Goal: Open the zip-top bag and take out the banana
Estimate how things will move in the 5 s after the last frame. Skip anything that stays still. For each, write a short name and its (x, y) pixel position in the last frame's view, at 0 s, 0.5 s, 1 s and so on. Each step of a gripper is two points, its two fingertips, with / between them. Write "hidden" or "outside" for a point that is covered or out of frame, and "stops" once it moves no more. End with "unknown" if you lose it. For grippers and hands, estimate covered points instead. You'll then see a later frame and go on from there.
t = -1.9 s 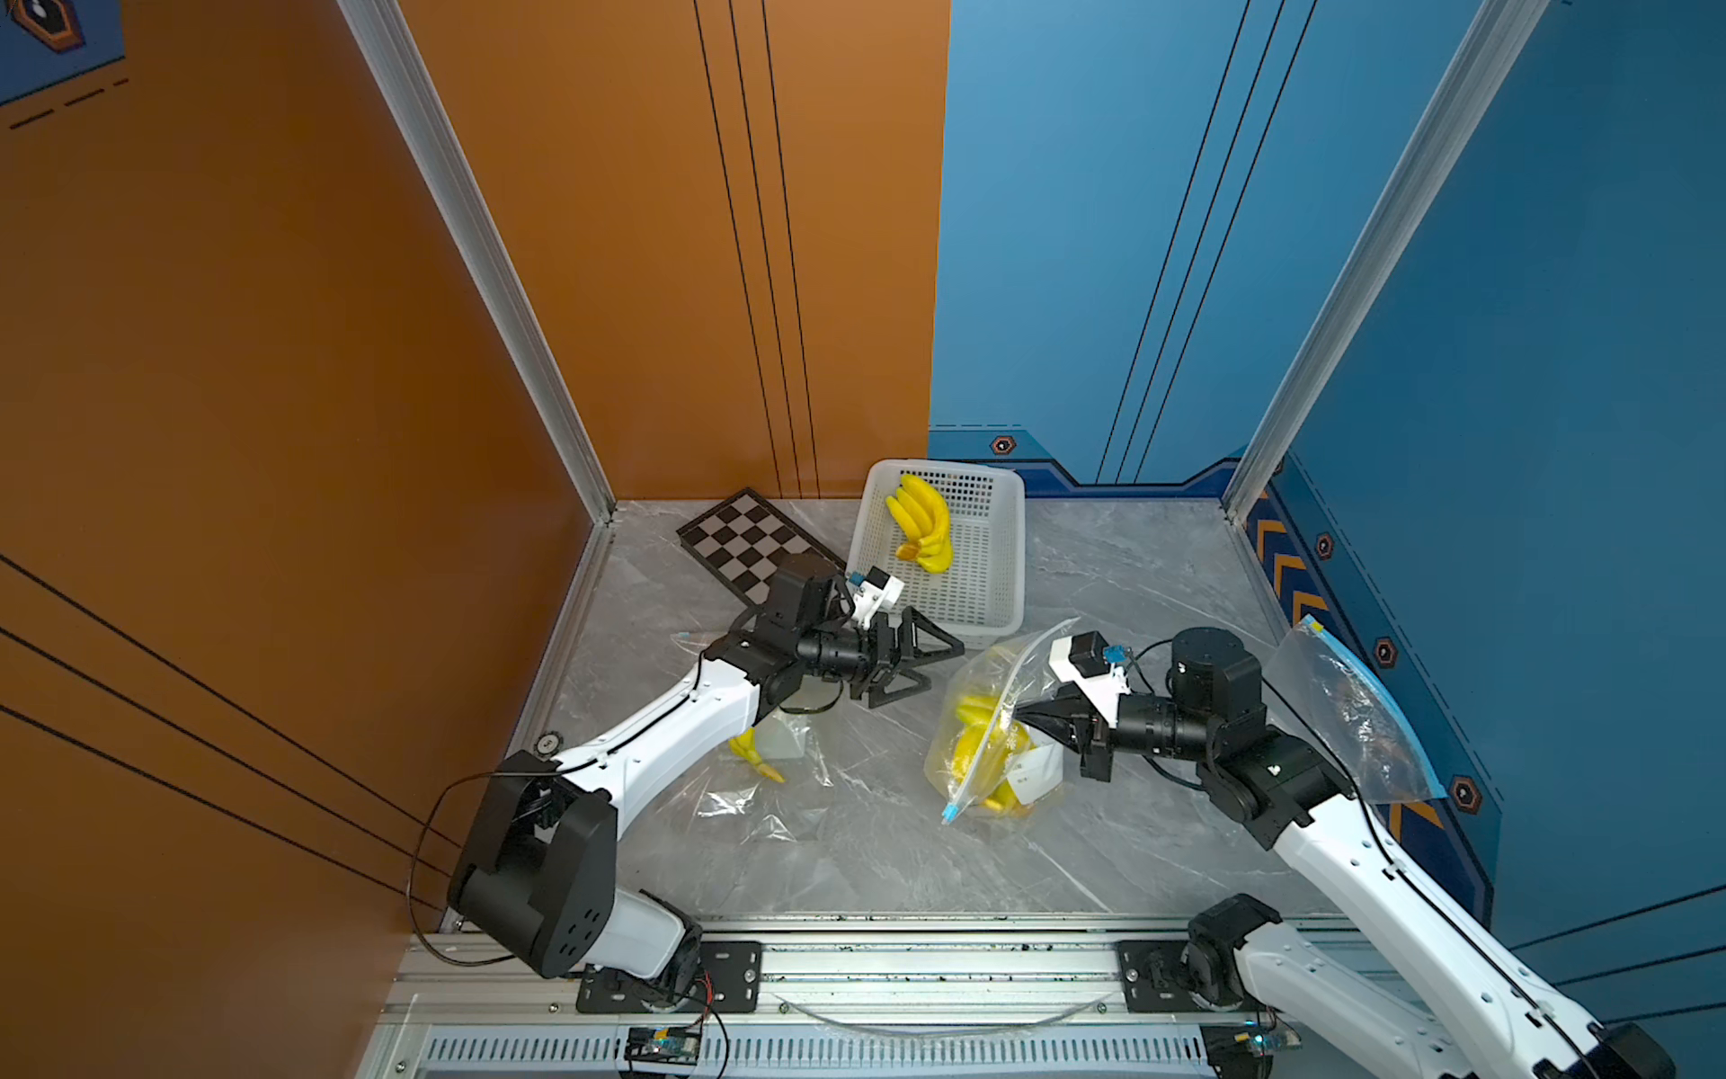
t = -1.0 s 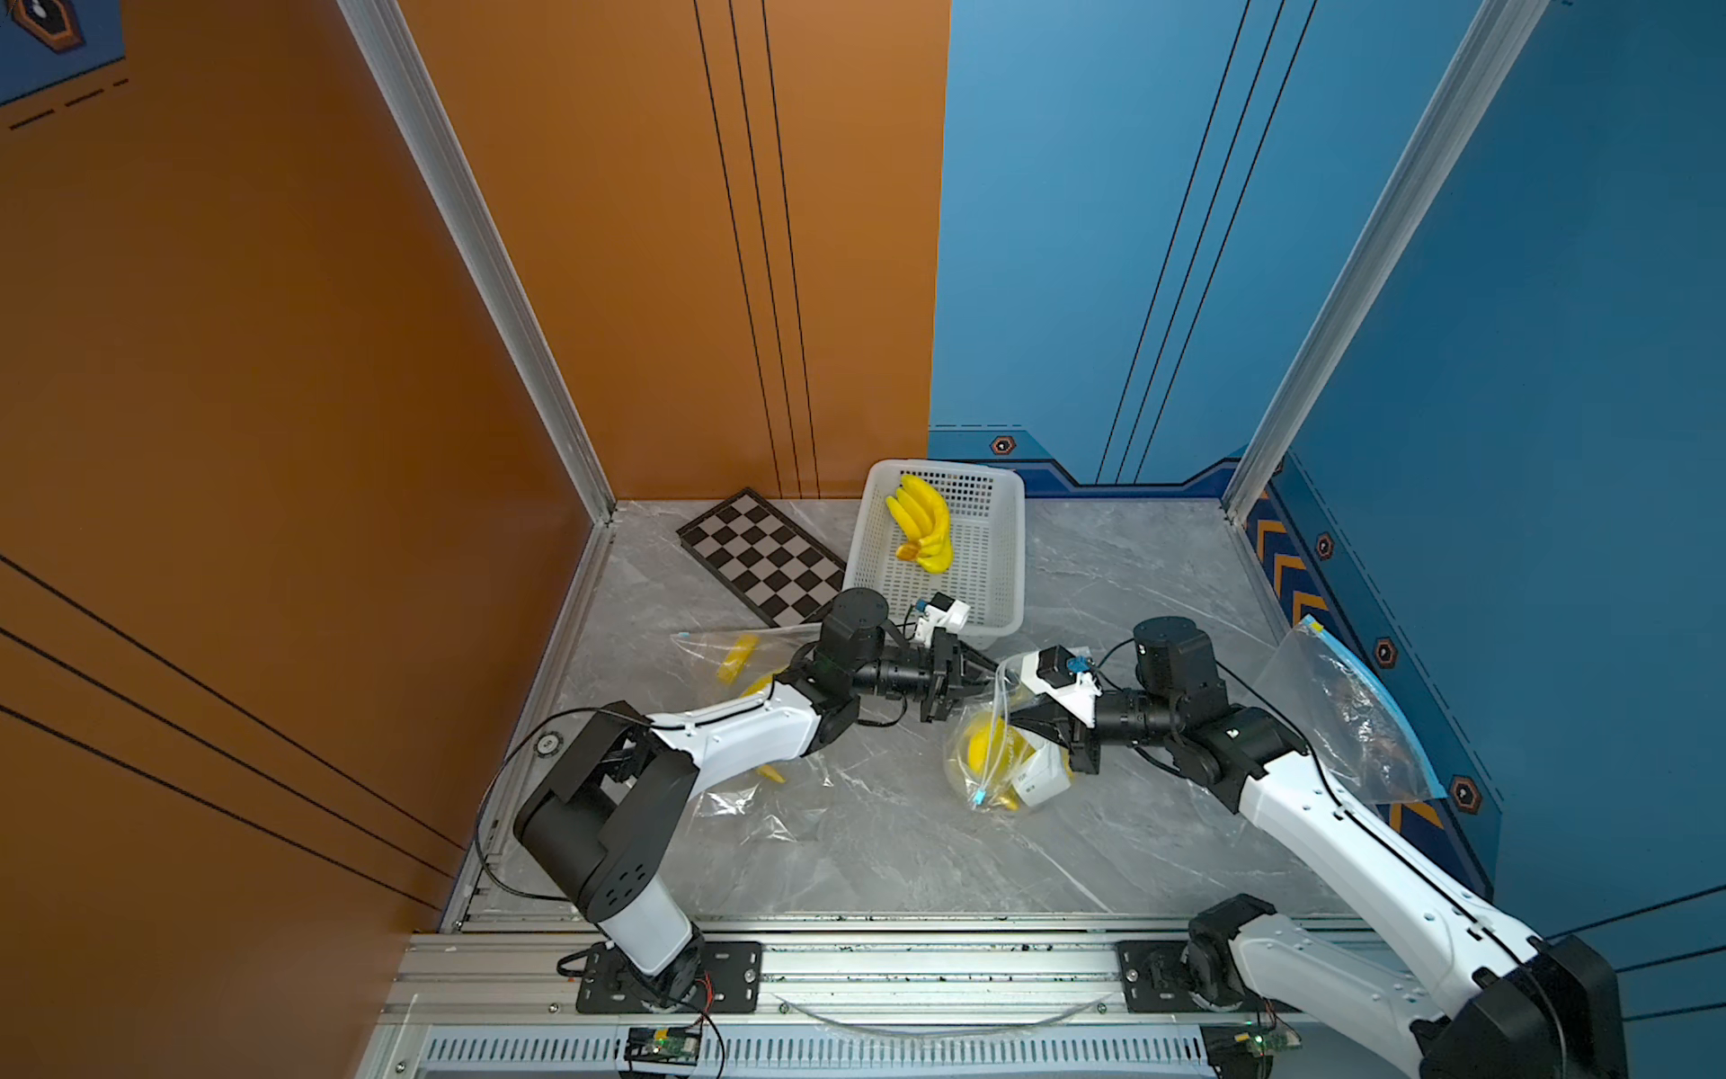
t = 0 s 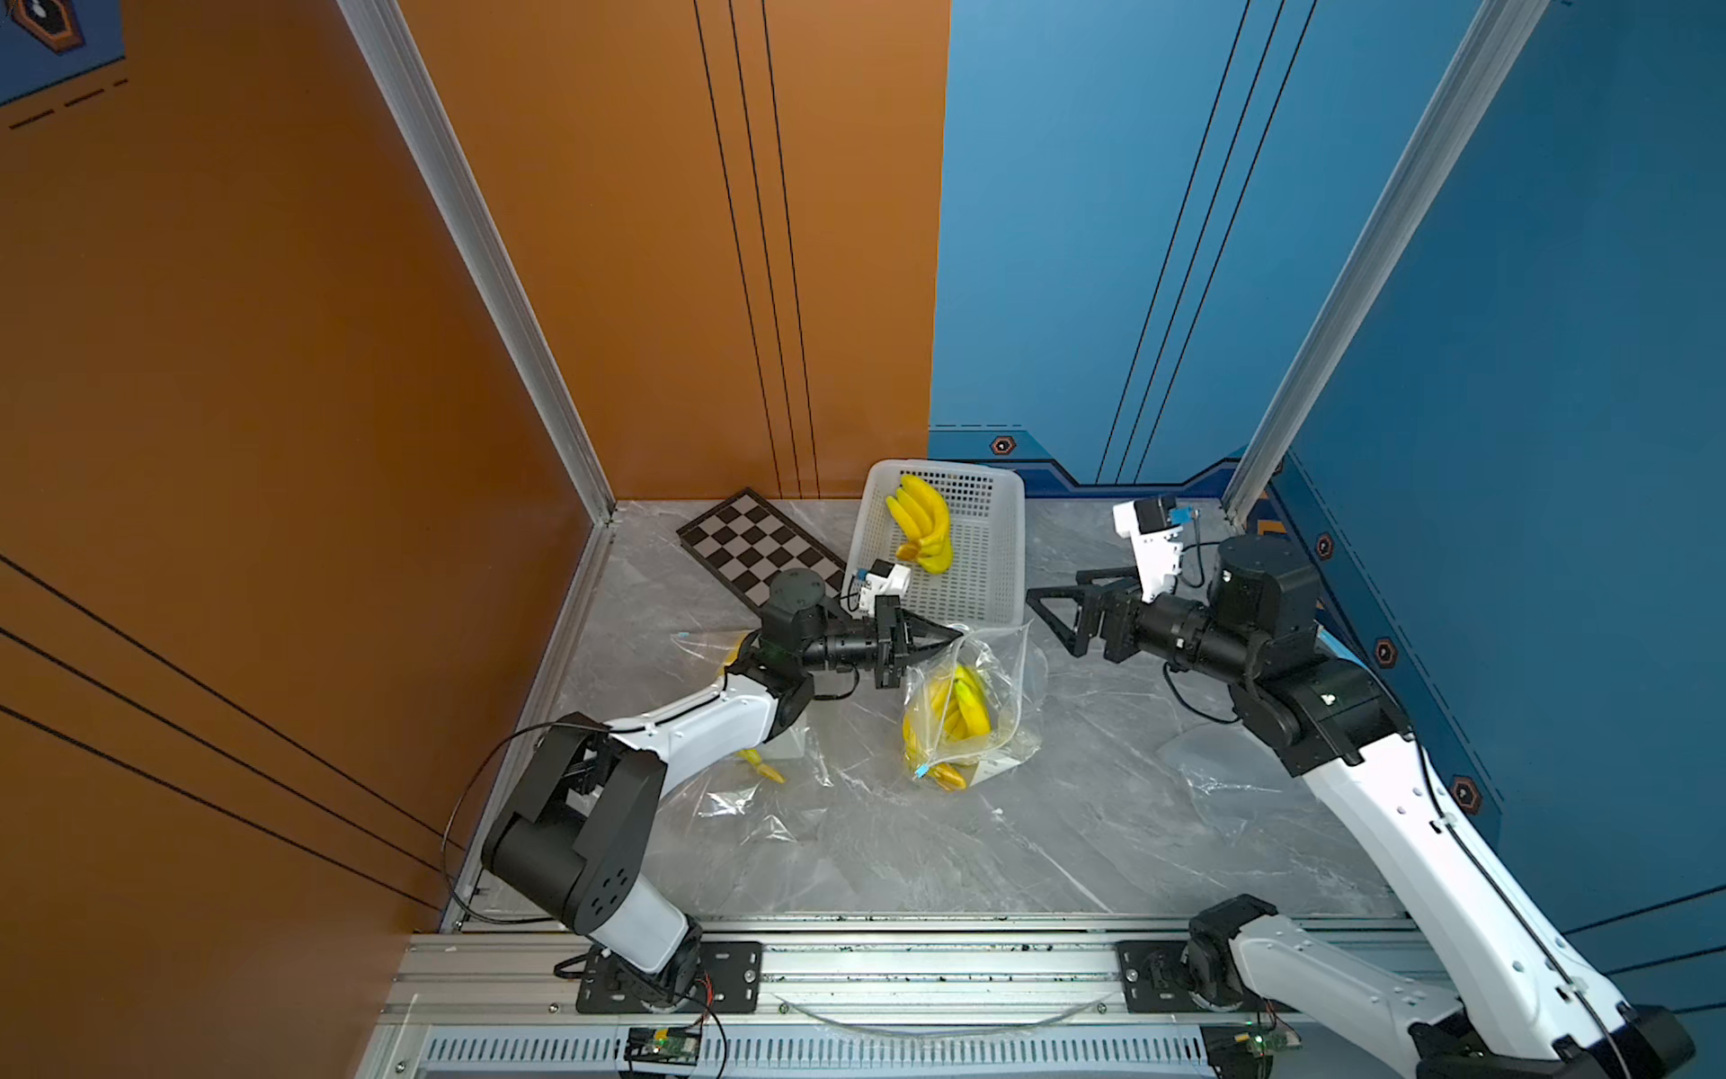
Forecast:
clear zip-top bag with white label: (971, 707) (971, 707) (974, 709) (969, 712) (955, 710) (950, 707) (945, 705) (948, 702) (947, 687) (950, 658) (954, 681)
small yellow banana bunch: (963, 704) (960, 707) (957, 712) (955, 717) (948, 713) (942, 704) (939, 704) (943, 704) (944, 681) (954, 640) (967, 643)
green-tipped yellow banana bunch: (944, 728) (944, 728) (944, 734) (942, 736) (928, 726) (923, 714) (920, 712) (926, 714) (922, 706) (920, 677) (927, 697)
robot's left gripper: (963, 641)/(963, 640) (963, 641)/(964, 639) (972, 647)/(973, 646) (967, 646)/(967, 645) (956, 646)/(957, 644) (941, 640)/(945, 623) (879, 636)/(882, 621) (905, 667)/(910, 652) (908, 664)/(916, 642) (903, 642)/(915, 599) (885, 683)/(900, 636)
robot's right gripper: (1027, 597)/(1075, 581) (959, 702)/(963, 704) (963, 709)/(991, 715) (960, 706)/(994, 703) (945, 696)/(972, 690) (960, 674)/(968, 672) (932, 682)/(967, 672) (935, 681)/(970, 669) (945, 678)/(958, 673) (961, 625)/(976, 618) (977, 624)/(992, 614)

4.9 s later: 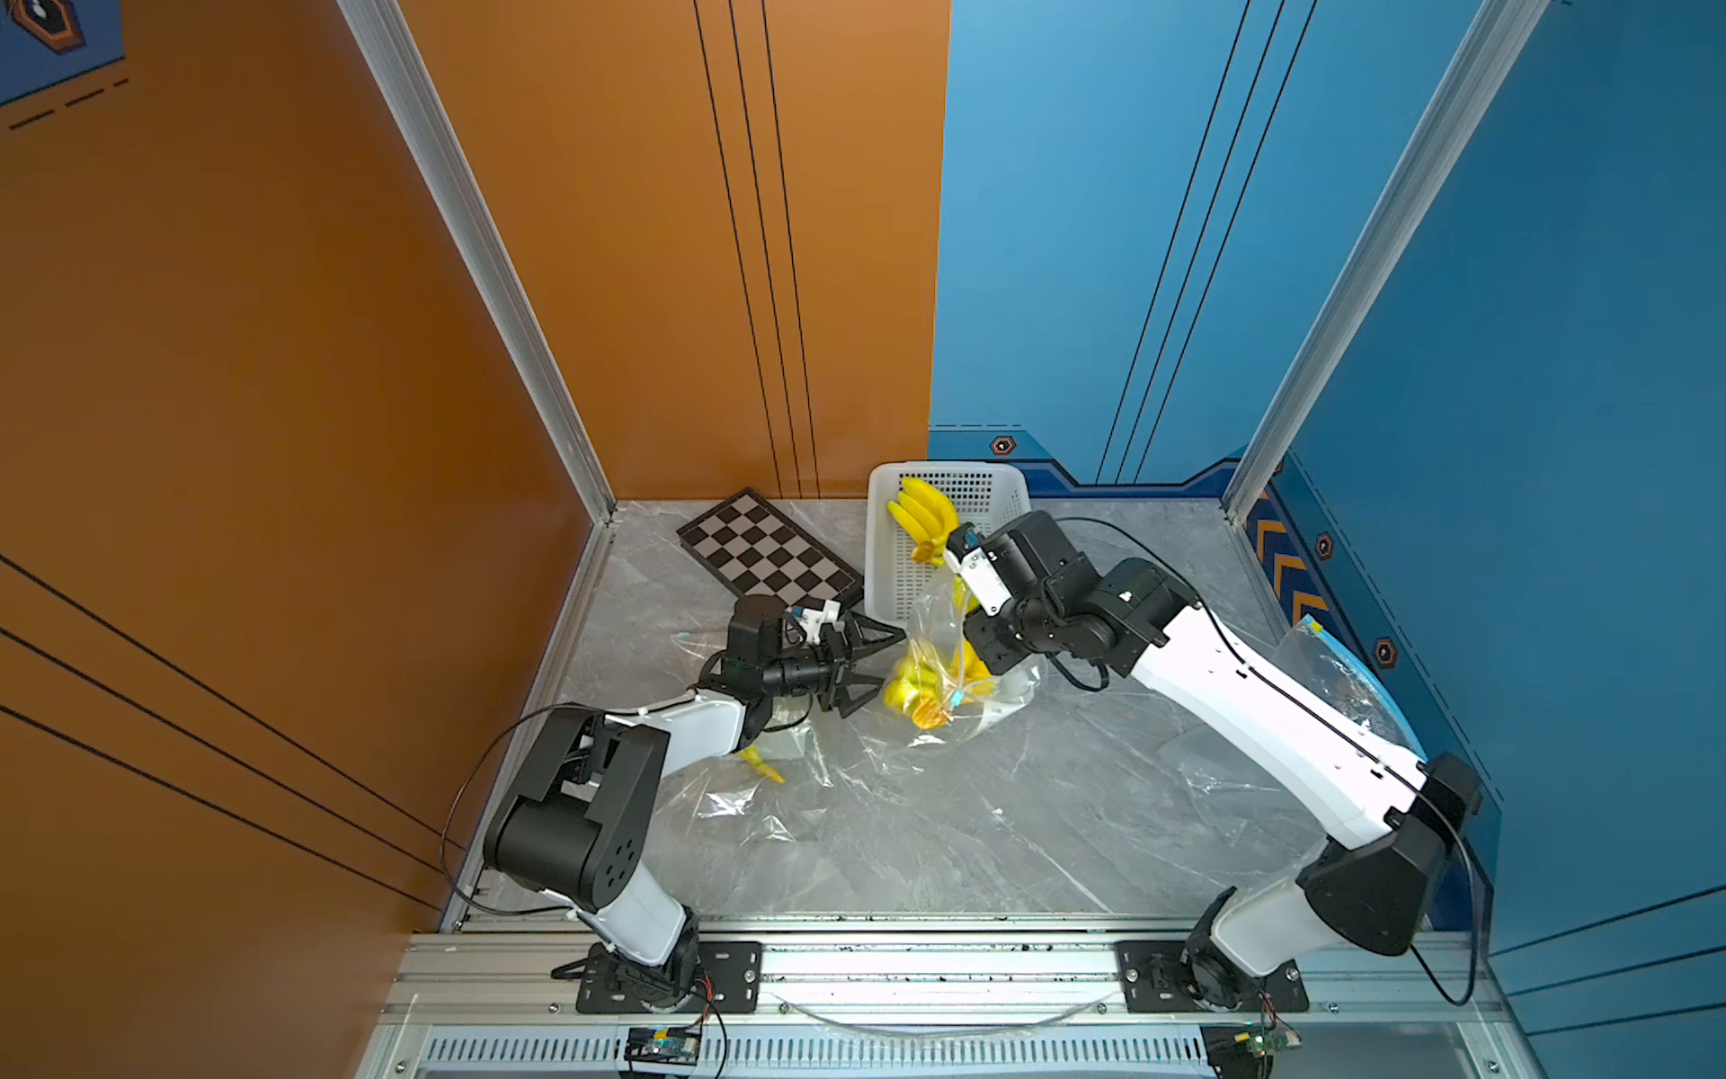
small yellow banana bunch: (966, 642) (979, 651) (1016, 612) (1005, 537) (994, 533) (985, 548) stops
green-tipped yellow banana bunch: (922, 691) (954, 736) stops
robot's left gripper: (889, 681)/(903, 635) (872, 644)/(897, 606) (874, 636)/(900, 598) (879, 640)/(905, 603) (878, 649)/(907, 611) (874, 655)/(904, 618) (866, 653)/(897, 617) (866, 653)/(897, 617) (854, 631)/(892, 597) (868, 640)/(926, 661) (881, 631)/(935, 670)
robot's right gripper: (969, 633)/(984, 623) (980, 619)/(995, 606) (1031, 565)/(1049, 554) (1061, 467)/(1080, 463) (984, 541)/(998, 541) (978, 515)/(1021, 519) (1022, 552)/(1052, 555) (1010, 618)/(1020, 618) (965, 689)/(976, 686) (959, 699)/(971, 697) (978, 675)/(1003, 674)

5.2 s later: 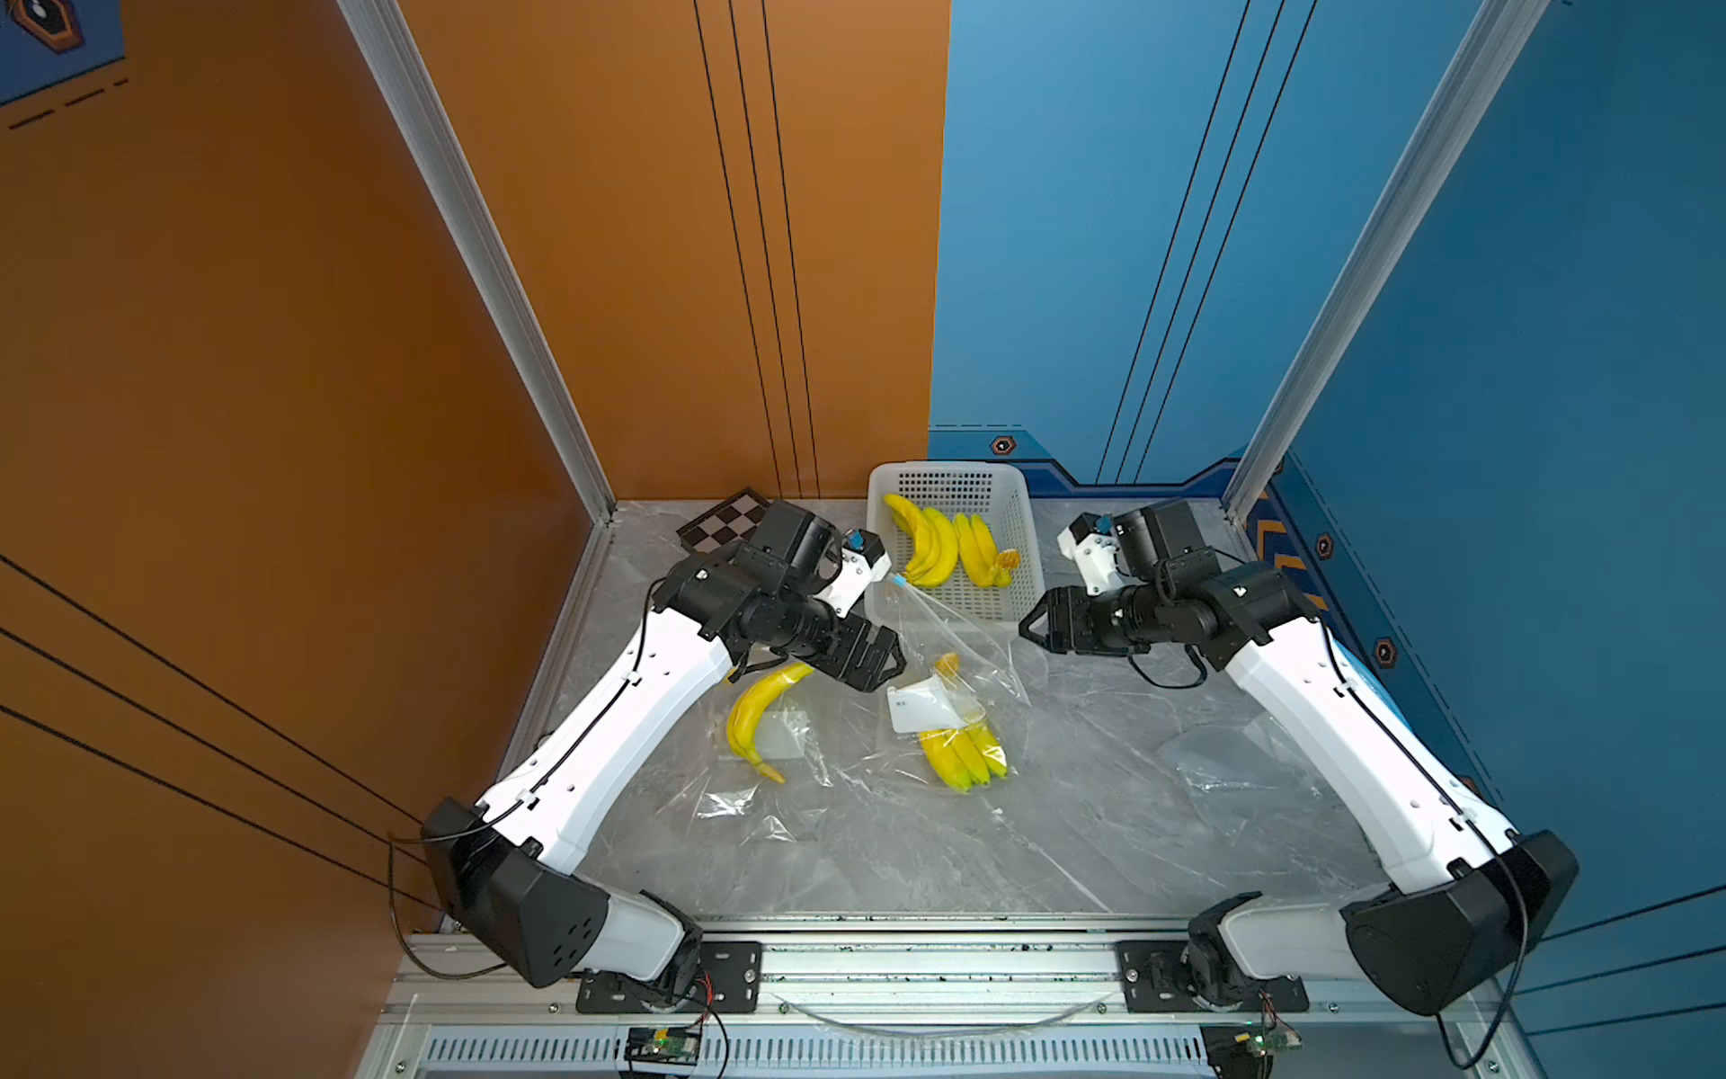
green-tipped yellow banana bunch: (957, 731) (957, 731) (954, 729) (965, 705) (953, 720) (937, 732) (940, 733) (942, 735) (939, 736) (925, 732) (925, 719)
robot's left gripper: (845, 639)/(904, 669) (849, 657)/(908, 677) (839, 673)/(900, 671) (884, 643)/(944, 622) (881, 698)/(946, 672) (889, 683)/(892, 682) (945, 714)/(948, 714) (942, 709)/(944, 709) (950, 723)/(952, 722) (949, 711)/(951, 710) (982, 671)/(984, 670)
robot's right gripper: (1019, 631)/(1054, 634) (963, 638)/(996, 623) (972, 634)/(974, 633) (1002, 588)/(1004, 588) (967, 631)/(968, 631) (994, 645)/(995, 646) (1000, 611)/(1011, 613) (973, 707)/(974, 707) (987, 720)/(1010, 723) (970, 717)/(986, 718) (953, 713)/(971, 711)

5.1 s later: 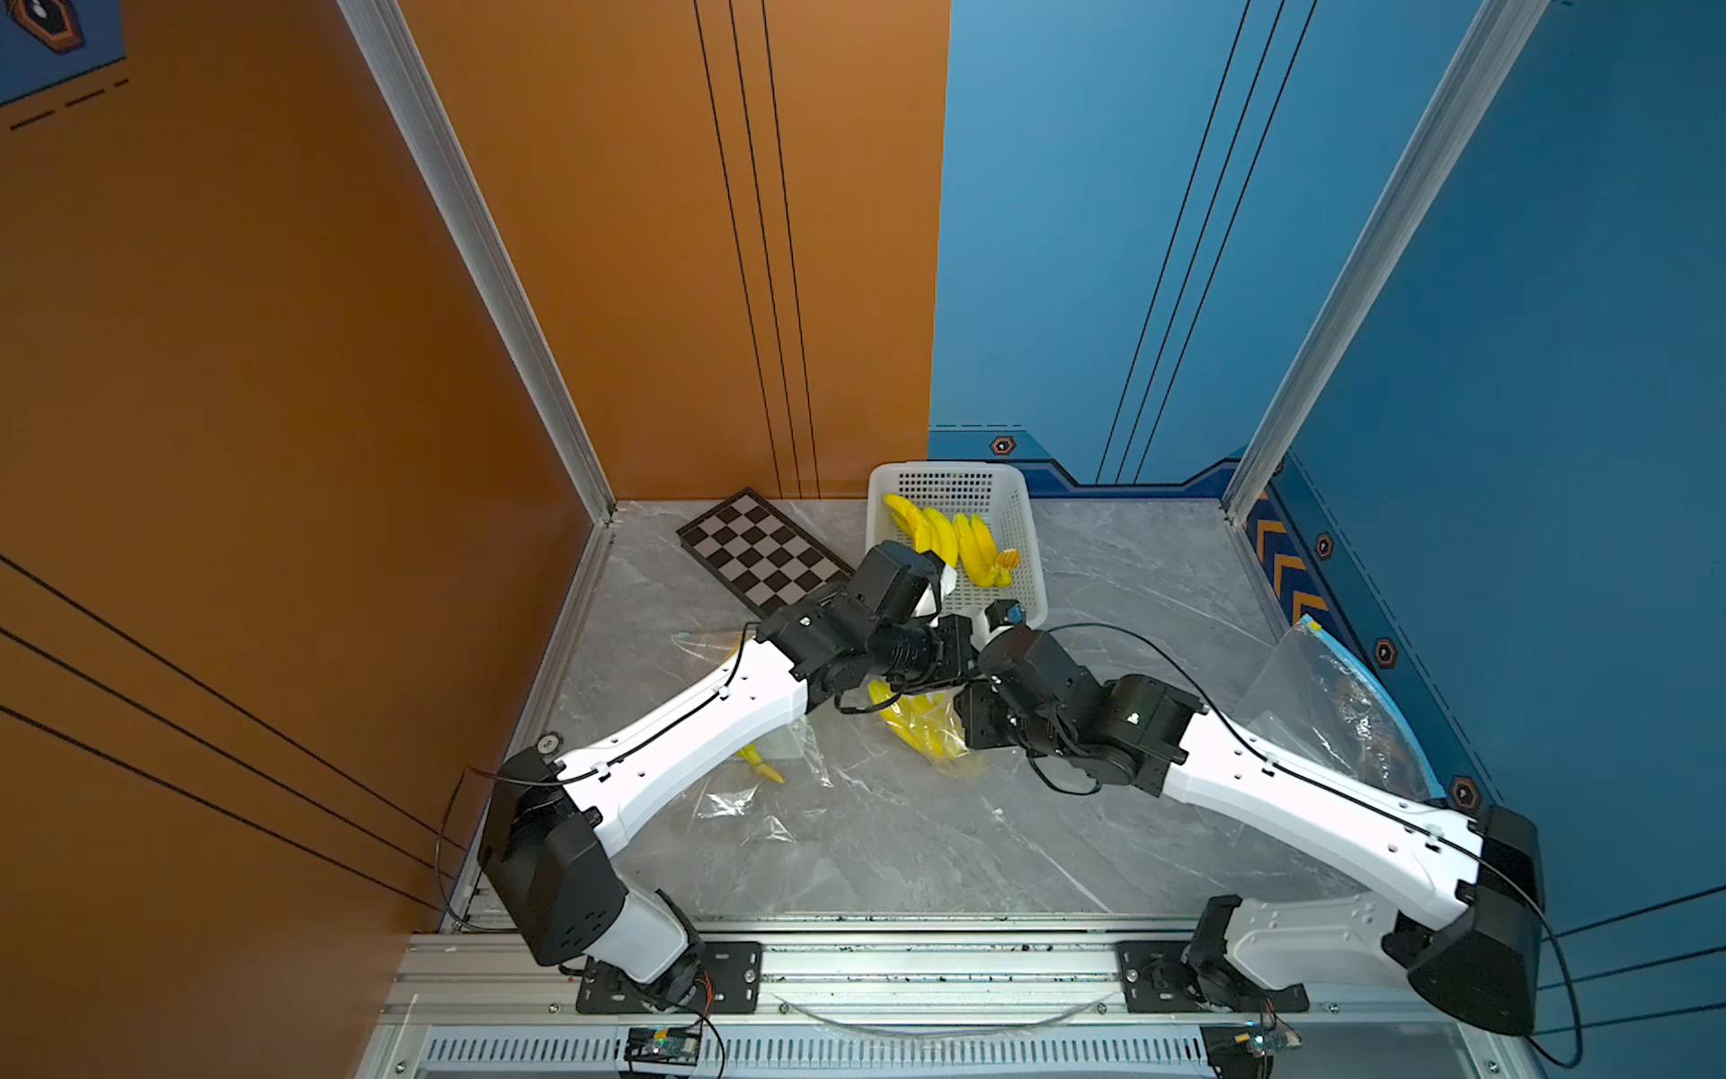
clear zip-top bag with white label: (941, 704) (957, 701) (964, 713) (958, 718) (962, 718) (956, 716) (975, 707) (1010, 698) stops
green-tipped yellow banana bunch: (925, 718) (950, 727) (954, 732) (953, 733) (954, 731) (948, 729) (968, 705) (1001, 676) (998, 671) stops
robot's left gripper: (986, 667)/(988, 666) (987, 668)/(989, 667) (995, 683)/(997, 683) (989, 685)/(991, 685) (983, 692)/(985, 692) (969, 697)/(971, 696) (938, 695)/(982, 676) (866, 672)/(909, 635) (909, 704)/(948, 668) (926, 683)/(945, 663) (924, 722)/(960, 688)
robot's right gripper: (956, 702)/(973, 700) (1058, 696)/(1062, 696) (991, 695)/(992, 696) (999, 690)/(1013, 693) (999, 697)/(1021, 701) (1000, 712)/(1013, 713) (1012, 682)/(1023, 683) (1059, 674)/(1071, 676) stops

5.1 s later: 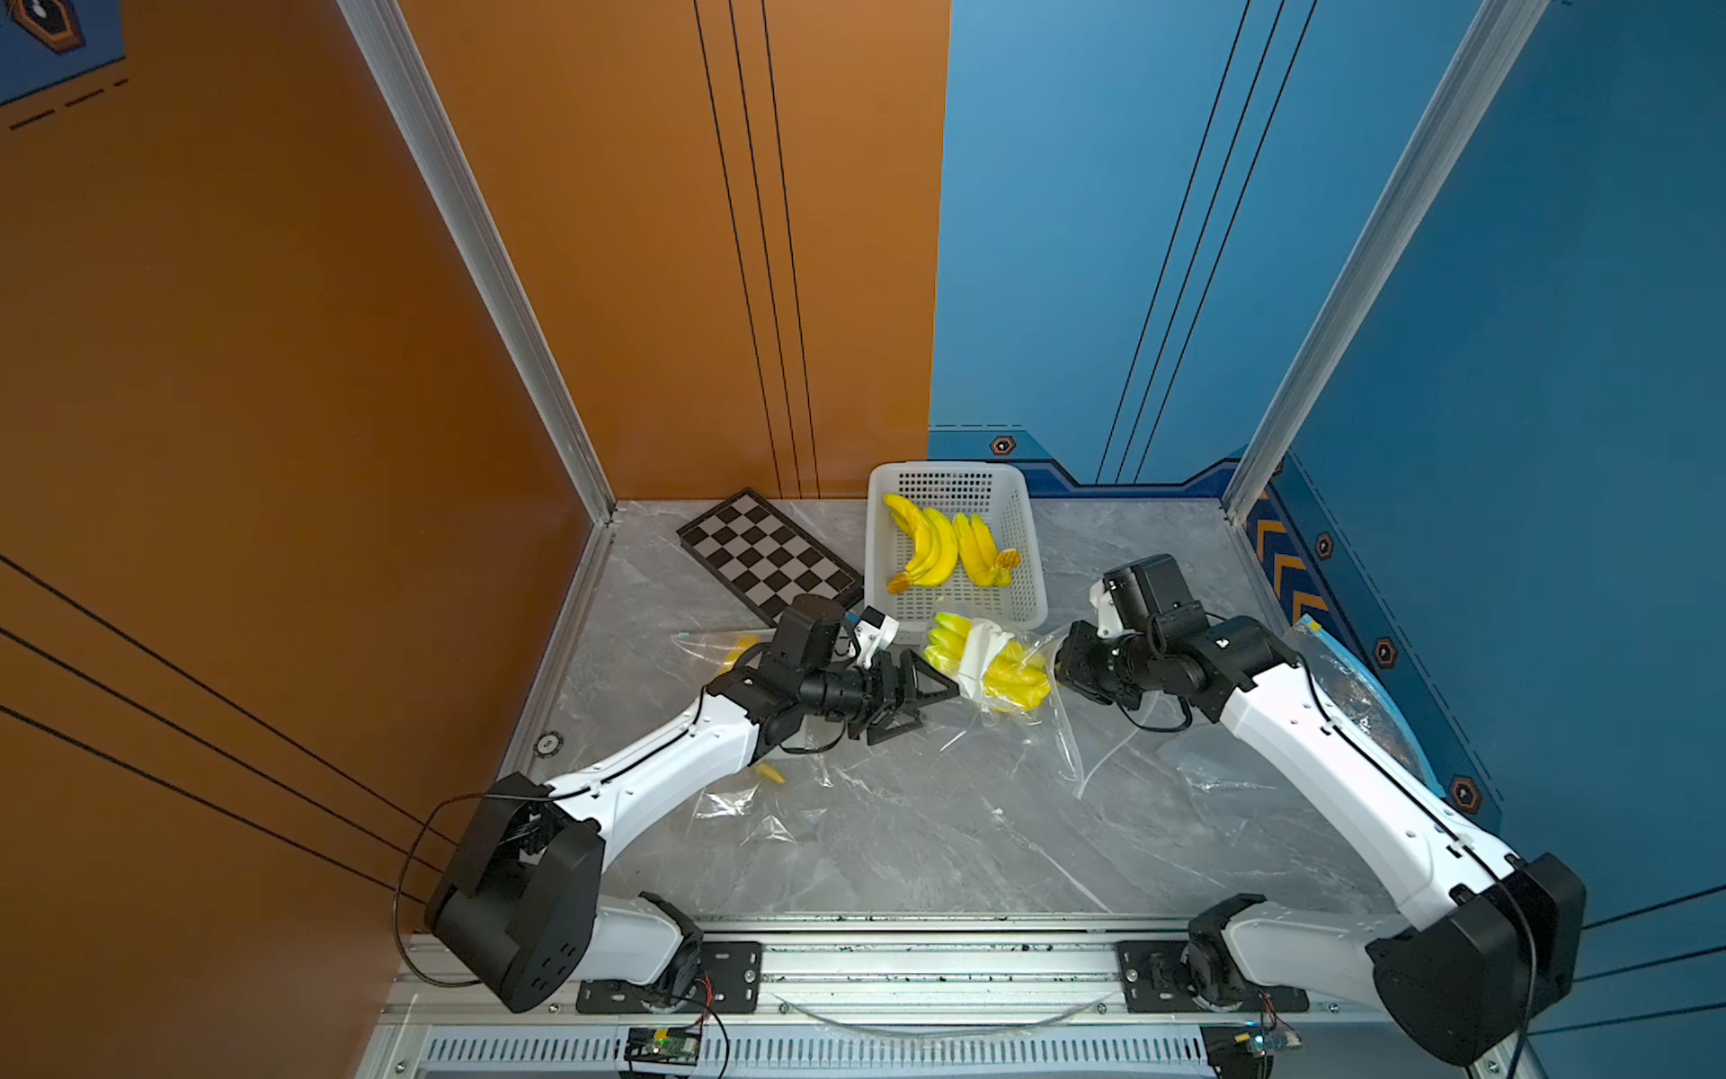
clear zip-top bag with white label: (1003, 693) (989, 694) (965, 693) (947, 695) (1014, 702) (1062, 708) stops
green-tipped yellow banana bunch: (987, 664) (982, 666) (1026, 673) (1110, 651) (1058, 600) (974, 583) (947, 589) stops
robot's left gripper: (928, 718)/(957, 691) (901, 701)/(903, 700) (821, 723)/(823, 722) (820, 715)/(822, 714) (881, 731)/(883, 730) (920, 740)/(976, 722) (890, 687)/(945, 668) (731, 753)/(786, 714) (725, 770)/(778, 728) (728, 777)/(781, 733) (726, 789)/(777, 743)
robot's right gripper: (1047, 669)/(1057, 674) (1038, 665)/(1048, 670) (1065, 681)/(1077, 685) (1192, 646)/(1207, 649) (1165, 587)/(1178, 592) (1012, 563)/(1022, 567) (996, 543)/(1027, 556) (863, 662)/(902, 664) (824, 713)/(861, 719) (810, 700)/(819, 702) (815, 692)/(816, 692)

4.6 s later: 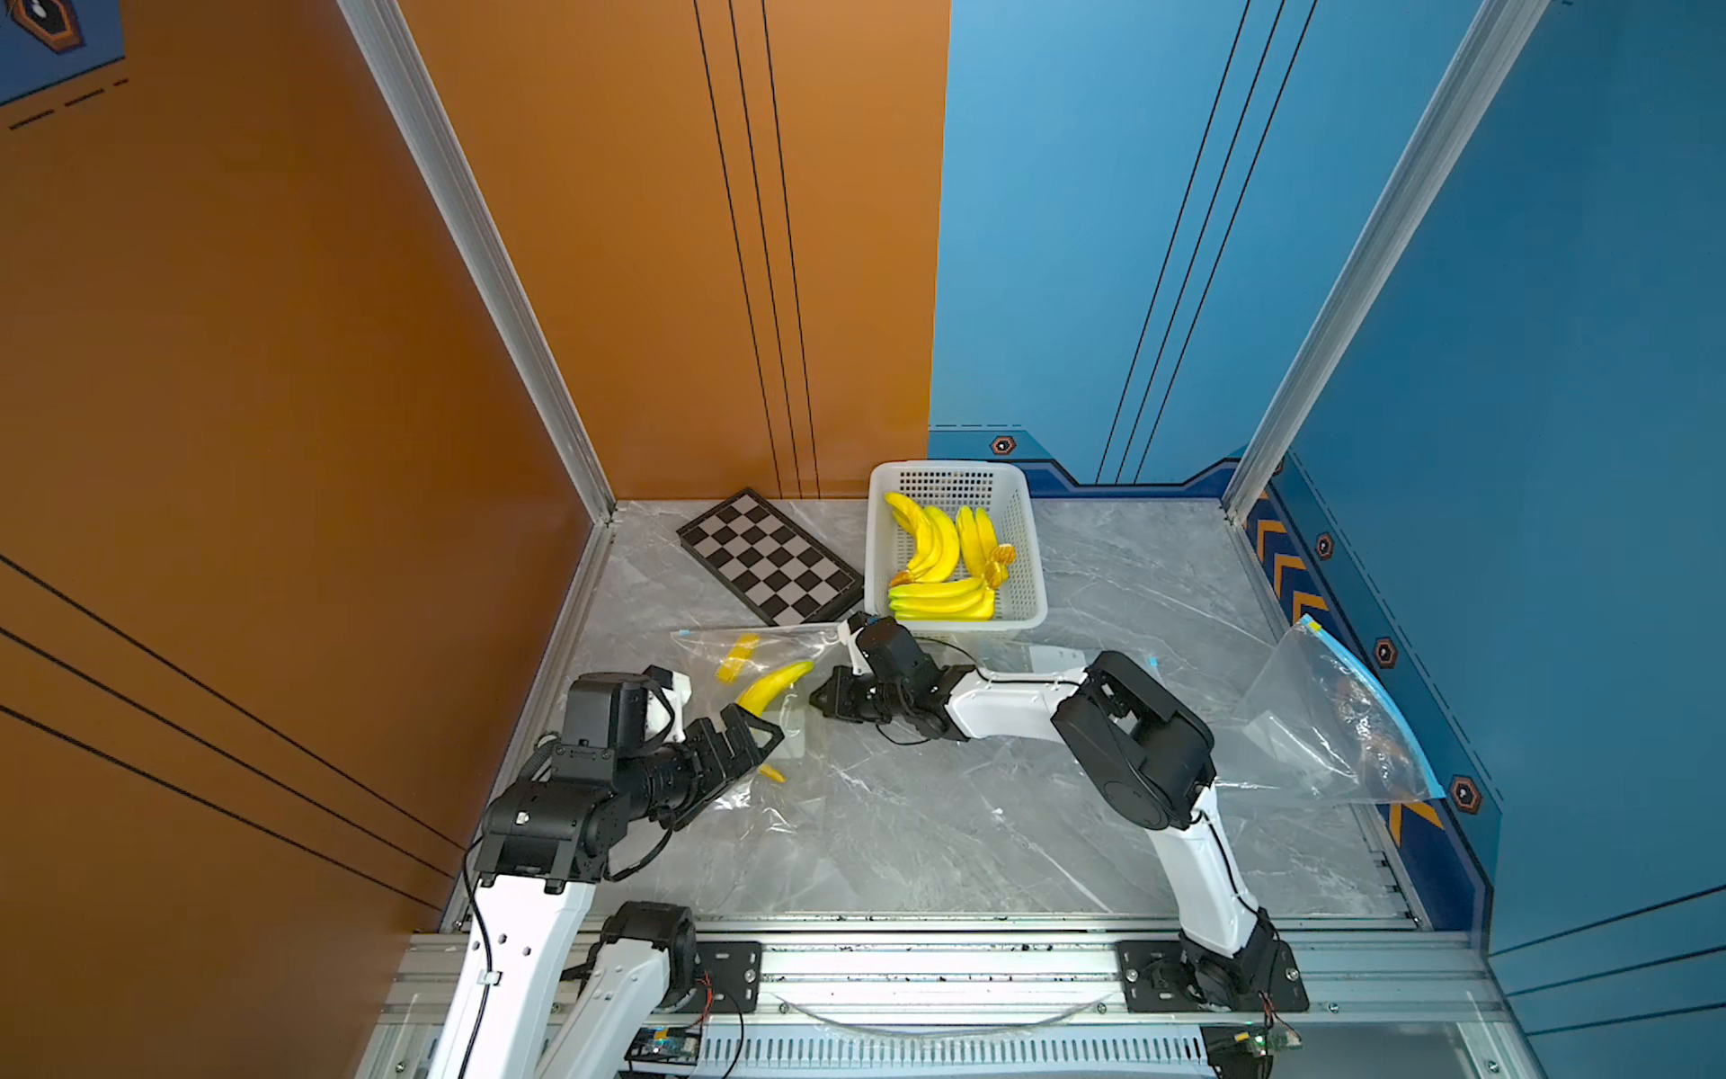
clear zip-top bag with white label: (1065, 712) (1065, 712) (1065, 712) (1078, 712) (1087, 712) (1086, 711) (1089, 706) (1098, 698) stops
clear zip-top bag with white label: (758, 723) (779, 717) (868, 734) (904, 745) (928, 753) (919, 753) (915, 726) (951, 675) (973, 686) (991, 694) (988, 695)
yellow banana bunch: (763, 720) (770, 712) (847, 720) (871, 730) (887, 736) (885, 740) (902, 738) (948, 725) (967, 740) stops
robot's left gripper: (728, 778)/(781, 733) (725, 790)/(777, 745) (729, 787)/(783, 750) (755, 775)/(811, 747) (765, 759)/(821, 730) (765, 753)/(820, 723) (785, 706)/(830, 672) (838, 696)/(866, 695) (828, 637)/(857, 670) (844, 582)/(868, 612) (880, 547)/(882, 586)
robot's right gripper: (812, 698)/(813, 699) (815, 684)/(816, 684) (896, 677)/(896, 677) (979, 702)/(1006, 688) (1006, 627)/(1049, 631) (951, 641)/(957, 641) (912, 618)/(913, 617) (962, 579)/(963, 578) (1013, 576)/(1013, 575) (1027, 596)/(1027, 595) (1018, 608)/(1018, 606)

